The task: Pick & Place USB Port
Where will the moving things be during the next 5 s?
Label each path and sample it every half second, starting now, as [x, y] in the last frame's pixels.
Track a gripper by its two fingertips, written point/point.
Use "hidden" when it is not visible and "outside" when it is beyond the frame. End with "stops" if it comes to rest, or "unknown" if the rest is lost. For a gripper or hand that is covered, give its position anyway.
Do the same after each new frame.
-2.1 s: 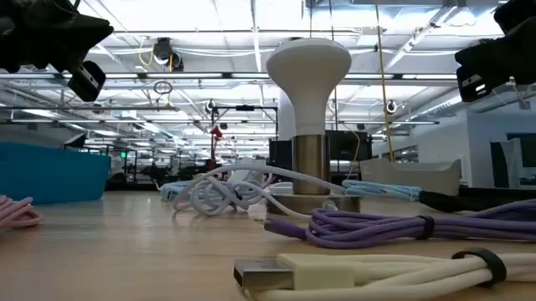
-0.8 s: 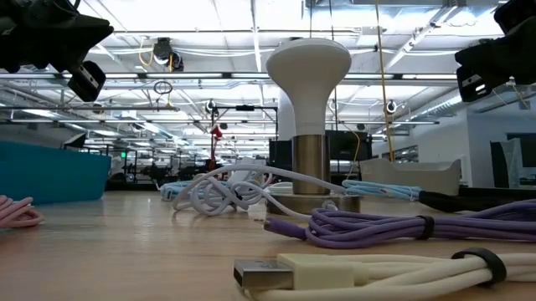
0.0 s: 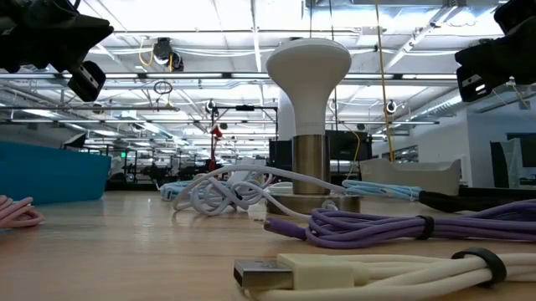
black USB cable: [471, 201] [471, 201] [471, 201] [471, 201] [471, 201] [471, 201] [471, 201] [471, 201] [471, 201] [471, 201] [459, 200]
robot's left gripper: [109, 28]/[106, 24] [109, 28]/[107, 24] [135, 33]/[134, 30] outside outside [159, 22]/[160, 23] [153, 24]/[155, 24] [143, 28]/[144, 28] [141, 36]/[142, 36] [139, 33]/[140, 33] [133, 23]/[134, 22]
robot's right gripper: [459, 54]/[459, 54] [456, 25]/[456, 25] outside outside outside [411, 54]/[411, 56] [396, 30]/[397, 34] [492, 120]/[479, 126] outside outside outside

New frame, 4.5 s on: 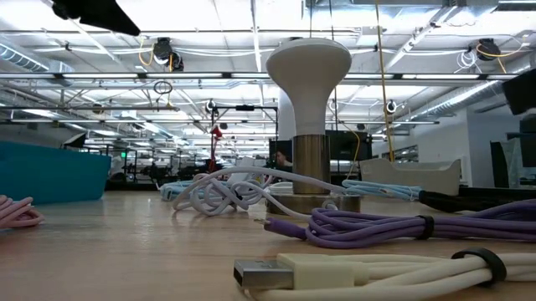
green bundled cable: hidden hidden [469, 92] [401, 61] [334, 30] [293, 12] [294, 12] [297, 12] [305, 13] [312, 13] [317, 12]
black USB cable: [471, 201] [459, 200] [446, 199] stops
metal lamp with white bulb: [311, 126] [311, 126] [311, 126] [312, 126] [313, 126] [314, 126] [316, 126] [320, 126] [331, 126] [339, 126] [343, 126]
robot's left gripper: [139, 33]/[140, 33] [133, 23]/[134, 22] [130, 9]/[131, 8] [118, 35]/[119, 35] [114, 16]/[114, 16] outside outside outside [81, 3]/[81, 3] [100, 20]/[100, 20] [95, 18]/[95, 18]
robot's right gripper: outside outside [472, 96]/[471, 96] outside [281, 1]/[282, 1] [281, 3]/[281, 4] [281, 5]/[281, 5] [283, 1]/[283, 2] [290, 5]/[291, 6] [299, 4]/[299, 4] outside

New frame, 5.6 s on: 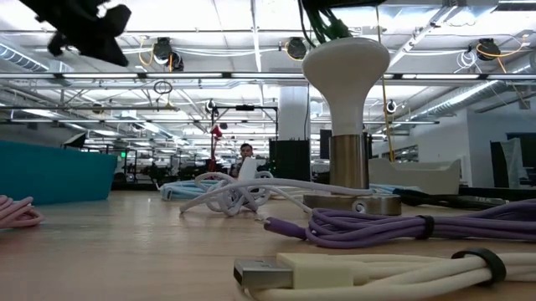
green bundled cable: [321, 12] [322, 11] [317, 8] [303, 6] [290, 4] [279, 5] [274, 7] [268, 8] [216, 40] [129, 88] [64, 110]
robot's left gripper: [132, 65]/[132, 65] [181, 38]/[181, 38] [209, 43]/[208, 43] outside outside outside outside outside [232, 18]/[233, 17] [136, 98]/[137, 98] [85, 101]/[86, 101]
robot's right gripper: [306, 3]/[307, 3] [307, 1]/[308, 2] outside outside outside outside outside outside outside outside outside

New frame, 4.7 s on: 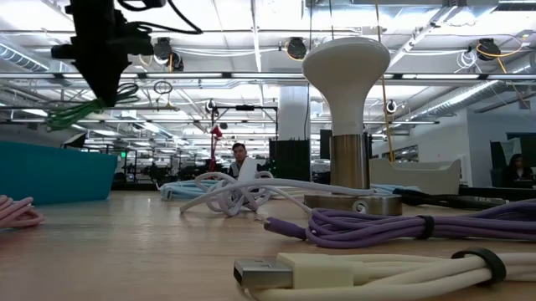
green bundled cable: [92, 106] [46, 113] [55, 144] [56, 157] hidden hidden hidden hidden hidden hidden hidden
teal plastic bin: [56, 174] [56, 174] [53, 174] [53, 174] [53, 174] [53, 174] [53, 174] [50, 174] [45, 173] stops
robot's left gripper: [106, 107]/[107, 107] [62, 117]/[63, 117] [49, 161]/[51, 161] [40, 158]/[48, 161] [159, 53]/[165, 48] outside [175, 148]/[174, 147] [131, 176]/[131, 176] [157, 158]/[157, 158] [181, 4]/[181, 4] [172, 19]/[171, 18]
robot's right gripper: outside outside outside outside outside outside outside outside outside outside [380, 50]/[394, 49]

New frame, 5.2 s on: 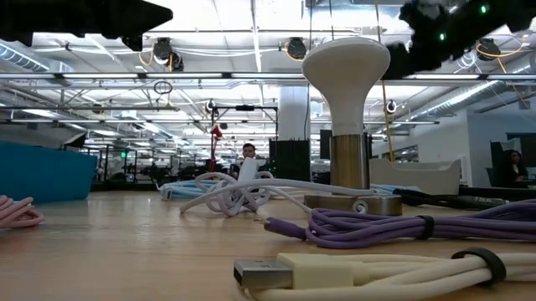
black USB cable: [446, 199] [446, 199] [446, 199] [446, 199] [445, 198] [444, 197] [404, 105] [387, 97] [404, 121] [420, 143] [414, 145]
robot's left gripper: [170, 12]/[170, 12] [170, 19]/[170, 19] [170, 28]/[169, 27] [169, 27]/[169, 27] [169, 27]/[169, 27] [169, 30]/[169, 29] [170, 33]/[170, 32] [170, 37]/[169, 36] [168, 45]/[167, 44] stops
robot's right gripper: [382, 80]/[395, 76] [409, 160]/[414, 154] [449, 179]/[448, 172] [449, 199]/[449, 190] [452, 207]/[453, 202] [451, 191]/[451, 191] [406, 97]/[406, 97] [398, 87]/[398, 87] [430, 107]/[430, 107] [436, 128]/[436, 128] [406, 122]/[406, 122]

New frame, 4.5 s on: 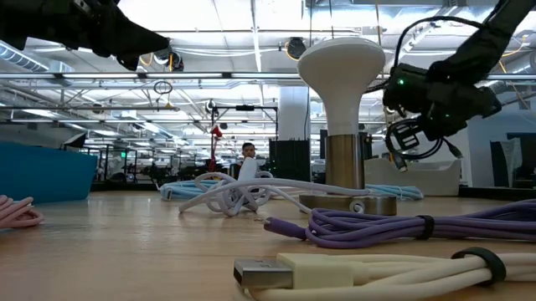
black USB cable: [420, 143] [414, 145] [409, 147] [406, 150] [405, 155] hidden hidden hidden hidden hidden hidden
robot's left gripper: [167, 42]/[167, 41] [167, 43]/[167, 43] [166, 49]/[166, 49] stops
robot's right gripper: [436, 128]/[436, 128] [406, 122]/[406, 122] [416, 130]/[416, 130] [423, 143]/[423, 143] [426, 147]/[426, 147] [414, 150]/[423, 148] [384, 114]/[395, 112] [368, 44]/[377, 47] outside outside outside

